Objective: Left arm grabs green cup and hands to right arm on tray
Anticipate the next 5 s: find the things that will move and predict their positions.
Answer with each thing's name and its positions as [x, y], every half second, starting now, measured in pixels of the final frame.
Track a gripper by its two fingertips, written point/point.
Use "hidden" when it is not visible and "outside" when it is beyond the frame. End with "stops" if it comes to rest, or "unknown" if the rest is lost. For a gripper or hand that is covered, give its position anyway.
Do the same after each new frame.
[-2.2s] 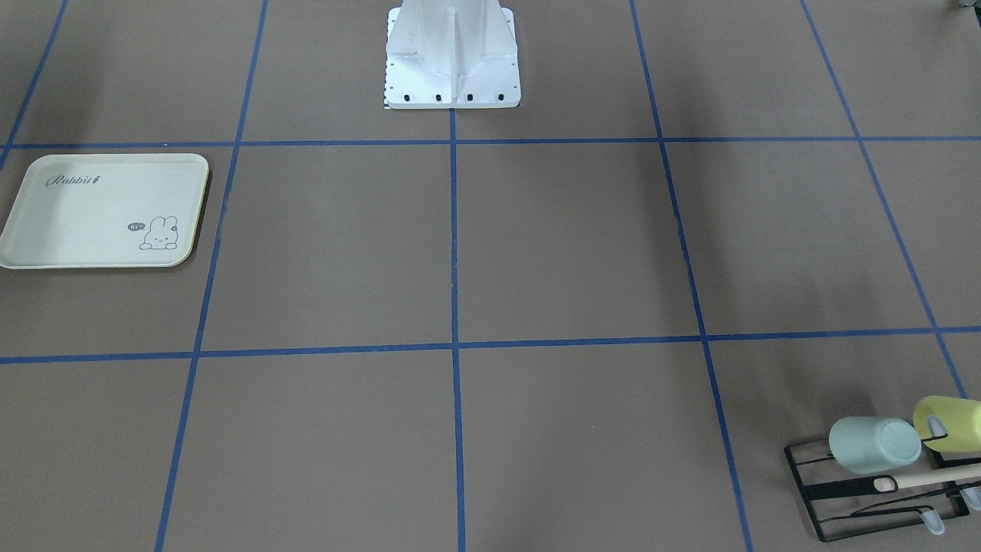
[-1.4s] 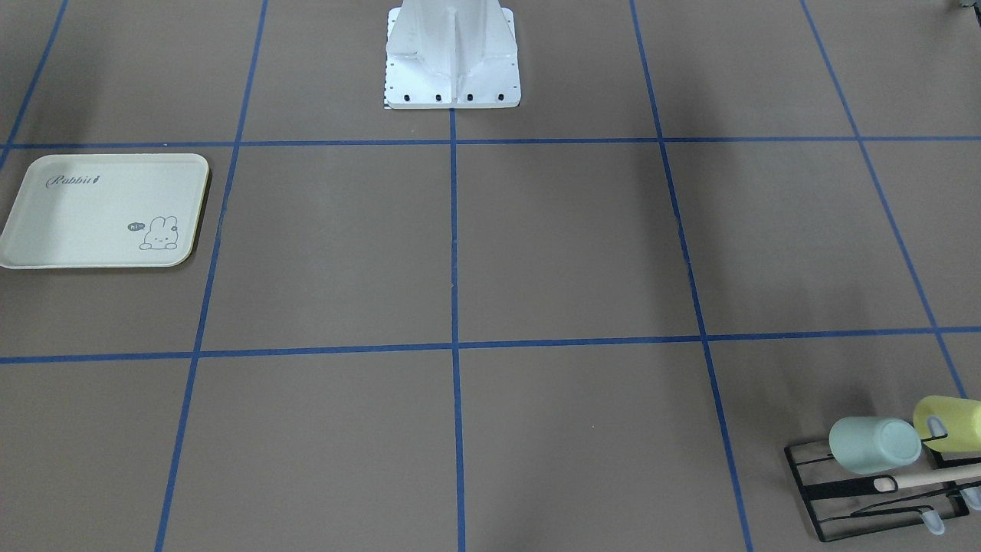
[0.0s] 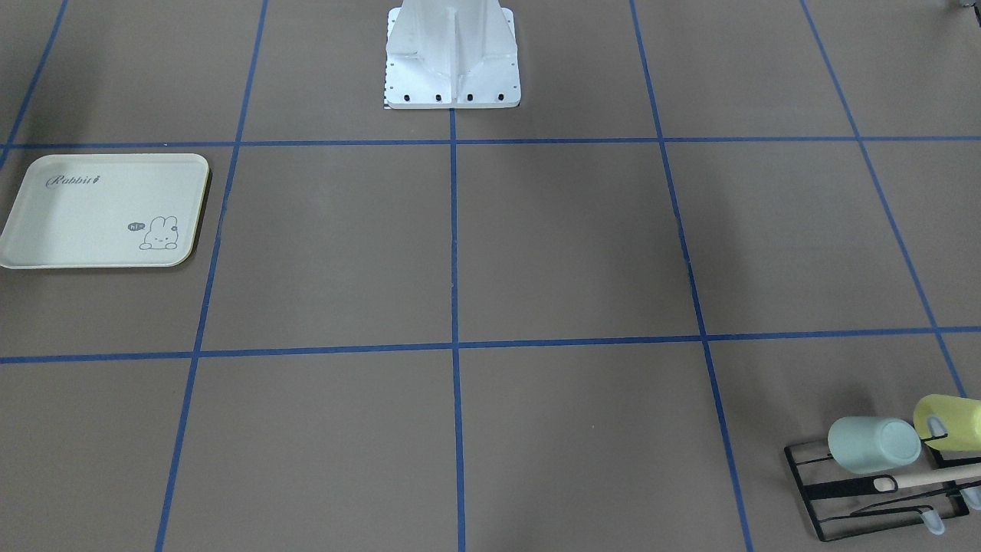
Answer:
robot's left gripper: outside [957, 390]/[882, 366] [946, 426]/[873, 405] [936, 447]/[864, 429] [919, 447]/[849, 431] [920, 446]/[850, 430] [930, 450]/[858, 435] [924, 452]/[860, 438] [919, 451]/[861, 438] [914, 450]/[865, 439] [932, 455]/[880, 444]

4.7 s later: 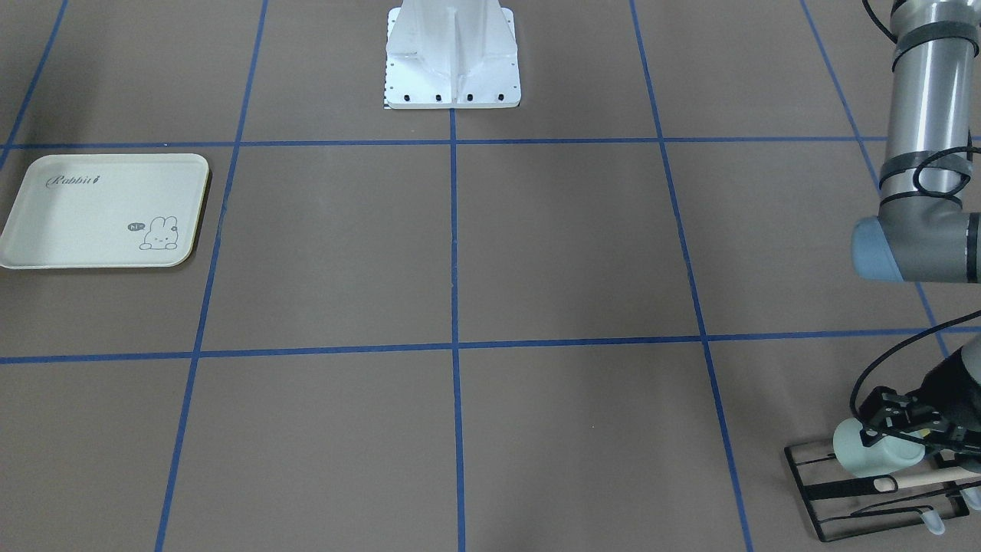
pale green cup: [878, 445] [899, 432] [920, 419] [914, 399] [884, 372] [851, 345] [776, 303] [701, 260] [626, 194] [550, 123] [507, 80]
robot's left gripper: [917, 451]/[867, 440] [945, 455]/[893, 443] [973, 434]/[924, 421] [979, 404]/[935, 387] [955, 376]/[914, 364] [898, 343]/[863, 333] [838, 311]/[812, 299] [744, 263]/[722, 249] [654, 200]/[636, 180] [575, 126]/[554, 101] [534, 91]/[512, 65]
robot's right gripper: outside outside outside outside outside outside outside outside [35, 104]/[41, 169] [165, 67]/[183, 142] [289, 12]/[313, 96]

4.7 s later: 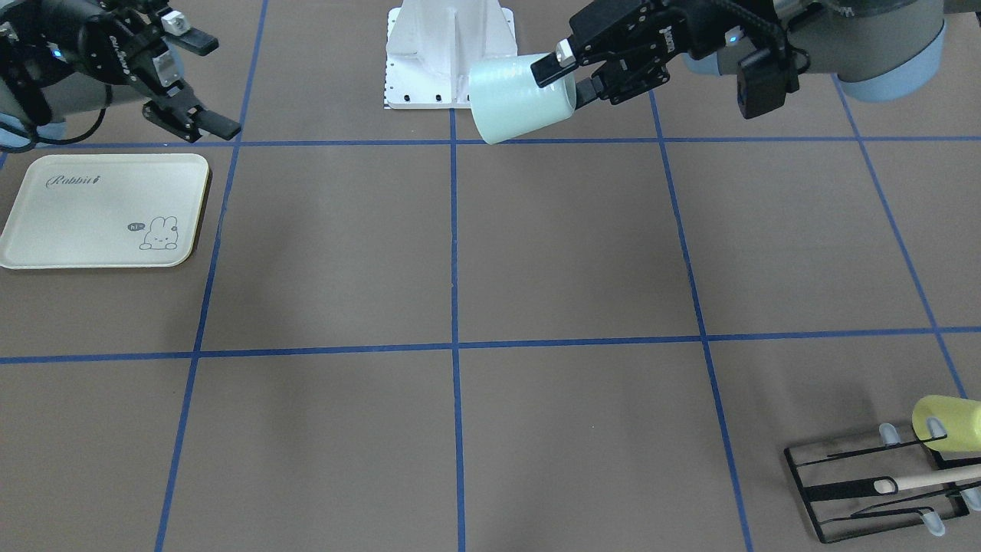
pale green cup: [521, 97] [498, 70] [476, 45] [464, 35] [452, 25] [440, 15] [440, 14] [440, 14] [440, 11] [434, 5] [410, 19]
robot's left gripper: [556, 108]/[535, 82] [527, 82]/[504, 57] [513, 60]/[490, 33] [497, 38]/[474, 9] [484, 21]/outside [477, 20]/outside [477, 22]/outside [476, 22]/outside [476, 21]/outside [483, 16]/outside [493, 32]/outside
robot's right gripper: [216, 52]/[236, 130] outside/[347, 75] outside/[396, 52] outside/[414, 40] outside/[418, 37] outside/[420, 32] outside/[423, 30] outside/[423, 9] outside outside outside

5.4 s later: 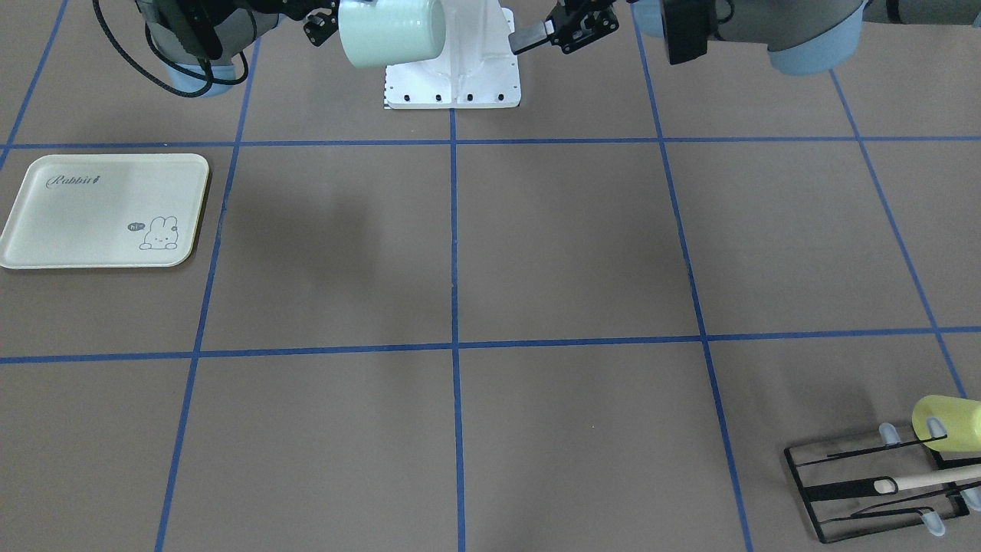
pale green cup: [392, 29] [322, 105] [252, 181] [170, 239] [104, 261] [75, 256] [45, 250] [51, 230] [60, 208] [72, 199] [79, 202]
robot's left gripper: [510, 48]/outside [560, 96]/[526, 40] [637, 173]/[592, 130] [778, 239]/[719, 209] [953, 257]/[878, 235] outside/[979, 218] outside outside stops
robot's right gripper: outside/[377, 3] [361, 86]/[361, 89] [289, 172]/[289, 174] [170, 228]/[169, 229] [99, 259]/[97, 259] [59, 254]/[56, 254] [62, 242]/[59, 242] [69, 209]/[67, 210] [75, 202]/[73, 202] [96, 198]/[94, 198] [116, 212]/[93, 212]

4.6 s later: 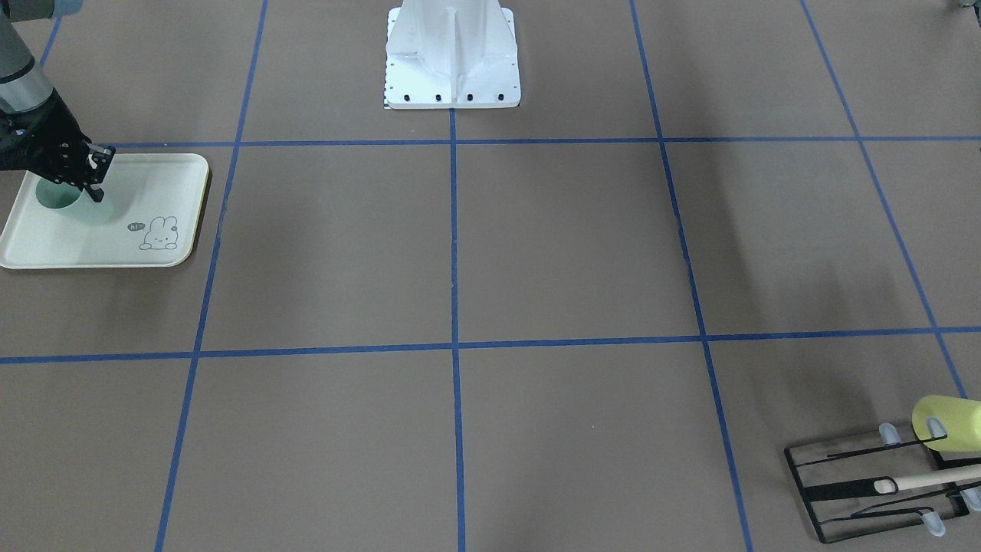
robot's right gripper: [98, 199]/[95, 199] [119, 212]/[93, 213] [122, 202]/[62, 206] [62, 199]/outside outside outside outside outside outside outside outside

